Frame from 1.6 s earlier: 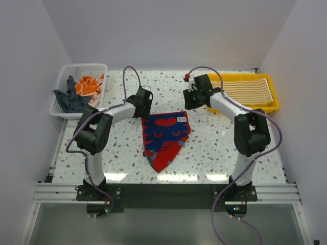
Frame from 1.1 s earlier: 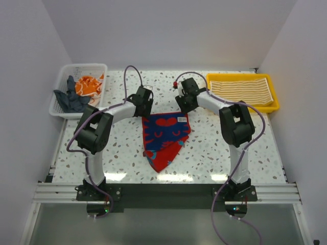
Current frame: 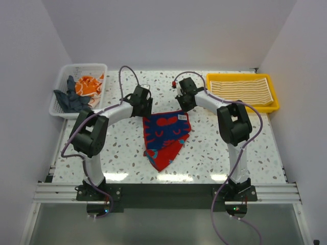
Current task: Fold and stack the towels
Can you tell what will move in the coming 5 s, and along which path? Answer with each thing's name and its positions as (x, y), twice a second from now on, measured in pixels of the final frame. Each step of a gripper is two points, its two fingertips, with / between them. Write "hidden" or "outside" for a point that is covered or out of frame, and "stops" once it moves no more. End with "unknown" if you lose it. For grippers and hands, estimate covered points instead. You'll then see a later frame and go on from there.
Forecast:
red and blue tiger towel: (166, 136) (165, 136) (165, 136) (165, 134) (162, 106) (169, 87) (172, 102) (169, 114) (170, 115) (170, 120) (171, 125)
robot's left gripper: (138, 113)/(148, 114) (139, 115)/(147, 115) (141, 114)/(146, 115) (144, 114)/(144, 114) (141, 70)/(141, 70) (139, 62)/(139, 62) (135, 59)/(135, 59) (143, 68)/(143, 68) (145, 78)/(145, 78) (146, 93)/(146, 93) (148, 105)/(148, 105)
robot's right gripper: (185, 111)/(185, 111) (185, 111)/(185, 111) (185, 112)/(185, 112) (185, 112)/(185, 112) (189, 75)/(189, 75) (209, 61)/(209, 61) (215, 59)/(215, 59) (192, 64)/(192, 64) (188, 73)/(188, 73) (194, 93)/(194, 93) (197, 102)/(197, 102)

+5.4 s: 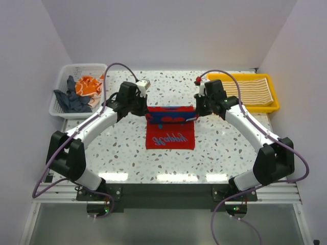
red and blue tiger towel: (171, 128) (171, 128) (170, 128) (170, 128) (170, 129) (170, 130) (169, 132) stops
robot's left gripper: (148, 111)/(148, 111) (146, 113)/(146, 113) (147, 133)/(147, 133) (147, 139)/(147, 139) (147, 135)/(147, 135) (145, 137)/(145, 137) (137, 141)/(147, 144) (138, 142)/(147, 144) (141, 146)/(147, 146) (144, 149)/(144, 149) (144, 154)/(144, 154)
robot's right gripper: (197, 112)/(197, 112) (196, 113)/(196, 113) (195, 131)/(195, 131) (193, 140)/(193, 140) (194, 134)/(194, 134) (193, 141)/(193, 141) (190, 147)/(194, 147) (187, 151)/(190, 150) (188, 148)/(191, 148) (190, 149)/(194, 148) (187, 147)/(189, 147)

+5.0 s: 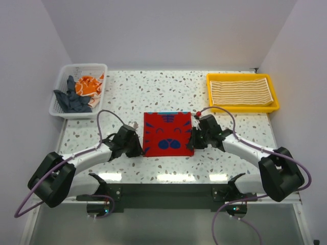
robot's left gripper: (143, 154)/(144, 154) (140, 157)/(141, 156) (134, 143)/(144, 141) (142, 120)/(149, 120) (137, 107)/(151, 110) (144, 106)/(154, 115) (148, 110)/(155, 118) (147, 111)/(152, 116) (147, 113)/(150, 116) (148, 116)/(148, 117) (148, 116)/(148, 116)
robot's right gripper: (187, 147)/(189, 147) (189, 152)/(191, 152) (183, 128)/(186, 128) (180, 118)/(182, 118) (183, 112)/(188, 111) (186, 110)/(190, 107) (186, 116)/(188, 114) (187, 116)/(187, 116) (187, 116)/(187, 116) (187, 116)/(187, 116) (188, 113)/(188, 113)

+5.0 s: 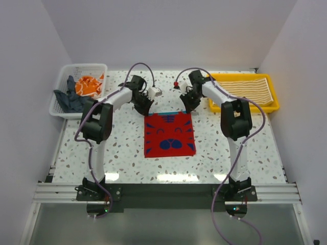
red and blue tiger towel: (169, 135) (169, 134) (169, 135) (170, 140) (171, 142) (171, 143) stops
robot's left gripper: (148, 115)/(148, 116) (144, 113)/(144, 113) (144, 122)/(145, 123) (145, 130)/(145, 130) (147, 142)/(147, 142) (147, 146)/(148, 146) (148, 152)/(148, 152) (147, 151)/(155, 155) (152, 153)/(158, 155) (149, 160)/(153, 160) (154, 139)/(159, 140)
robot's right gripper: (188, 112)/(188, 112) (188, 108)/(188, 108) (190, 114)/(191, 114) (192, 125)/(192, 125) (193, 132)/(193, 132) (193, 137)/(193, 136) (193, 140)/(193, 139) (193, 140)/(196, 139) (187, 141)/(190, 140) (191, 148)/(195, 148) (187, 130)/(191, 130)

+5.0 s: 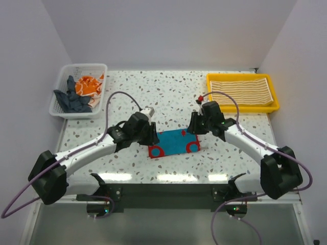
red and blue tiger towel: (174, 143) (171, 138) (164, 137) (162, 136) stops
robot's left gripper: (153, 141)/(159, 141) (151, 138)/(155, 138) (140, 131)/(148, 131) (139, 146)/(144, 146) (148, 140)/(164, 145) (177, 142)/(185, 151) (180, 144)/(187, 151) (182, 147)/(183, 147) (180, 145)/(180, 145) (181, 142)/(181, 142) (178, 142)/(182, 146)
robot's right gripper: (187, 131)/(192, 130) (187, 133)/(191, 133) (184, 129)/(188, 130) (188, 131)/(193, 132) (196, 134)/(207, 135) (203, 141)/(216, 146) (201, 142)/(215, 147) (200, 141)/(213, 147) (191, 134)/(201, 143) (179, 129)/(187, 140) (181, 128)/(190, 138)

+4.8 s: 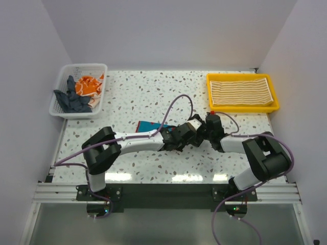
red and blue tiger towel: (160, 136) (160, 136) (161, 136) (162, 136) (163, 136) (163, 136) (164, 136) (170, 133) (180, 125) (200, 99) (219, 91)
robot's left gripper: (179, 142)/(181, 144) (177, 142)/(185, 149) (175, 146)/(182, 153) (179, 147)/(179, 147) (178, 144)/(178, 144) (179, 143)/(179, 143) (179, 144)/(180, 145) (173, 140)/(187, 149) (133, 112)/(150, 114) (114, 119)/(132, 119) (109, 121)/(127, 120)
robot's right gripper: (178, 128)/(186, 139) (190, 126)/(200, 135) (193, 127)/(204, 136) (191, 127)/(202, 135) (183, 126)/(192, 135) (177, 128)/(185, 138) (175, 132)/(180, 139) (182, 139)/(182, 139) (198, 115)/(199, 115) (215, 86)/(216, 86) (240, 85)/(240, 85)

